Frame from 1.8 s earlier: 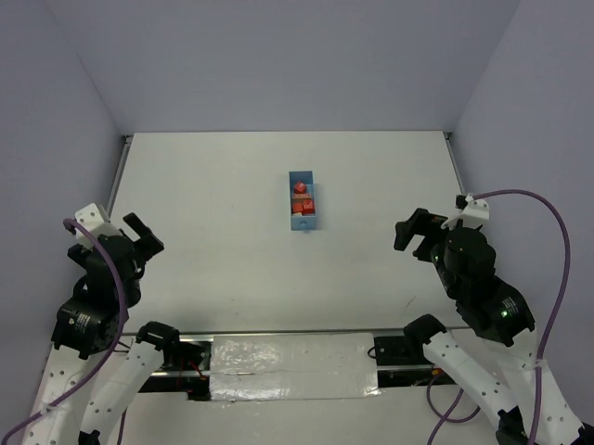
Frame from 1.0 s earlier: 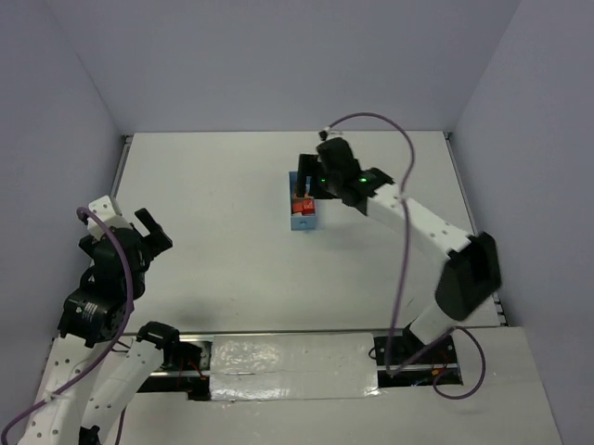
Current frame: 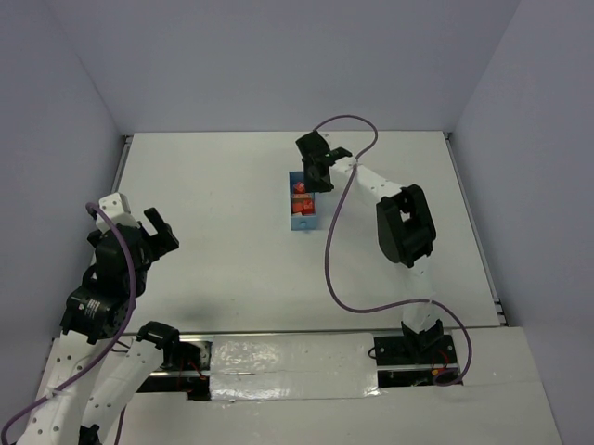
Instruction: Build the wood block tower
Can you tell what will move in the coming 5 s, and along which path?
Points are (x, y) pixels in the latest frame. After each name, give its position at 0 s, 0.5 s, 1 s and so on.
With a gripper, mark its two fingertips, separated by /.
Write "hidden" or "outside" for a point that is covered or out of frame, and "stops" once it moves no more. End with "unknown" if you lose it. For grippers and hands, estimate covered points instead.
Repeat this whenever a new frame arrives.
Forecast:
blue open box: (303, 200) (326, 201) (350, 196) (346, 203) (347, 203) (348, 202) (335, 203) (317, 204) (332, 199) (375, 176) (403, 171)
red cube: (300, 187) (318, 188) hidden hidden hidden hidden hidden (284, 193) (259, 197) stops
red cube: (308, 206) (331, 206) hidden hidden hidden hidden hidden hidden (302, 223) stops
red triangular block: (297, 208) (321, 209) hidden (335, 215) (333, 217) (330, 218) hidden hidden hidden (329, 219) (329, 219)
plain wood rectangular block: (301, 197) (324, 197) hidden hidden hidden (333, 198) (313, 201) (286, 205) (271, 209) stops
plain wood letter cube: (297, 213) (322, 214) hidden hidden hidden hidden hidden (301, 227) (270, 237) stops
robot's right gripper: (311, 191)/(320, 191) (338, 189)/(338, 189) (349, 191)/(358, 184) (332, 199)/(352, 188) (338, 180)/(367, 179) (333, 198)/(355, 197) (340, 197)/(363, 193) (304, 199)/(326, 190) (315, 197)/(336, 188) (364, 169)/(386, 174) (394, 164)/(411, 174)

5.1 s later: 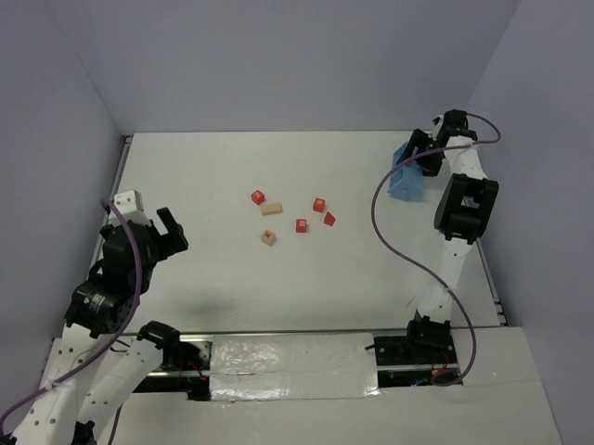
blue open box: (407, 172) (401, 175) (394, 175) (391, 174) (392, 174) (392, 174) (392, 174) (394, 173) (385, 173) (389, 173) (396, 167)
robot's right gripper: (396, 164)/(414, 174) (394, 169)/(418, 179) (377, 171)/(404, 173) (384, 165)/(411, 167) (380, 167)/(407, 169) (379, 170)/(405, 171) (384, 168)/(404, 170) (383, 170)/(408, 171) (389, 177)/(399, 178) (393, 179)/(402, 179) (403, 164)/(404, 164)

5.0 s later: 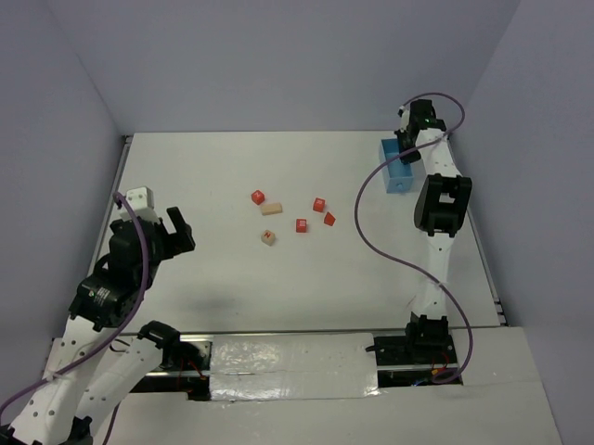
red cube: (301, 225) (301, 225) (301, 225) (301, 225) (301, 225) (301, 225) (298, 228) (287, 238) stops
robot's right gripper: (404, 163)/(406, 163) (399, 162)/(424, 160) (406, 105)/(439, 108) (313, 189)/(342, 192) (285, 202)/(314, 204) (291, 220)/(315, 219) (295, 226)/(306, 225) (280, 240)/(290, 239) (283, 239)/(297, 237) (285, 232)/(308, 230) (314, 188)/(335, 191)

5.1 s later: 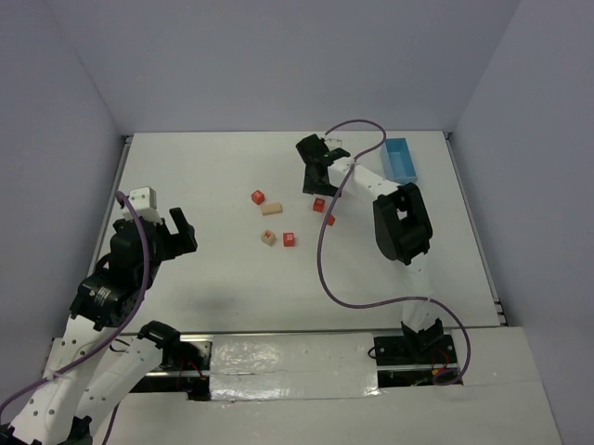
red cube: (318, 204) (318, 204) (317, 207) (304, 225) (304, 231) (304, 235) stops
robot's right gripper: (314, 193)/(334, 195) (312, 198)/(327, 200) (314, 203)/(324, 204) (300, 222)/(310, 222) (300, 229)/(310, 228) (298, 233)/(309, 232) (297, 232)/(311, 232) (316, 217)/(316, 217) (316, 227)/(316, 227) (309, 226)/(309, 226) (307, 228)/(307, 228)

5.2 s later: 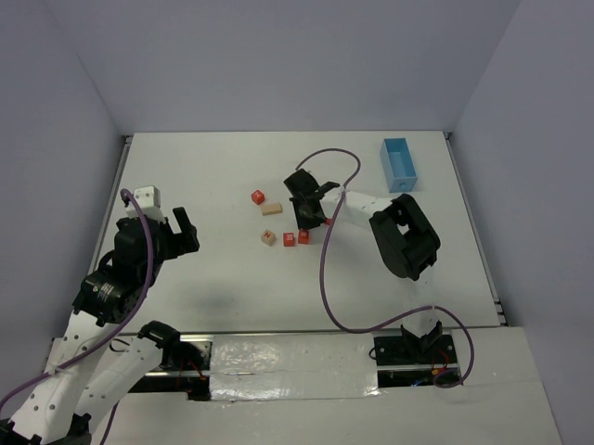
robot's left gripper: (160, 234)/(194, 228) (159, 234)/(194, 228) (160, 234)/(194, 228) (160, 234)/(194, 228) (159, 234)/(194, 228) (159, 234)/(194, 228) (160, 234)/(195, 228) (215, 173)/(245, 175) (242, 190)/(263, 199) (248, 183)/(264, 192) (249, 187)/(262, 194)
robot's right gripper: (306, 228)/(306, 228) (303, 229)/(303, 229) (306, 226)/(306, 226) (316, 234)/(316, 234) (308, 237)/(308, 237) (306, 237)/(306, 237) (309, 237)/(310, 237) (316, 198)/(346, 197) (327, 241)/(355, 235) stops

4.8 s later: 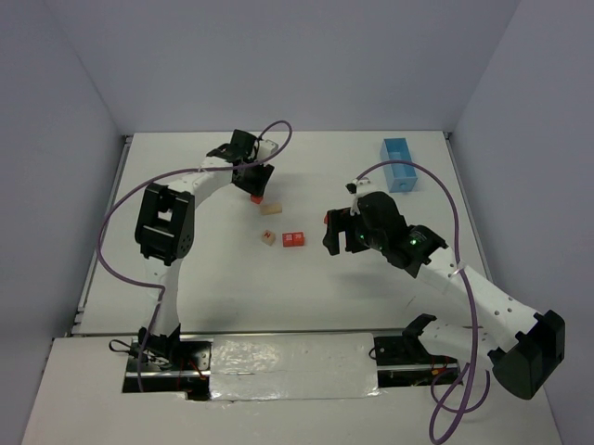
red cube: (257, 197) (254, 191) (251, 182) (249, 173) (272, 204) (286, 222) (287, 230) (287, 235) stops
robot's left gripper: (248, 187)/(262, 194) (250, 190)/(260, 195) (250, 191)/(259, 195) (243, 170)/(254, 170) (269, 210)/(280, 209) (278, 218)/(290, 217) (279, 228)/(290, 228) stops

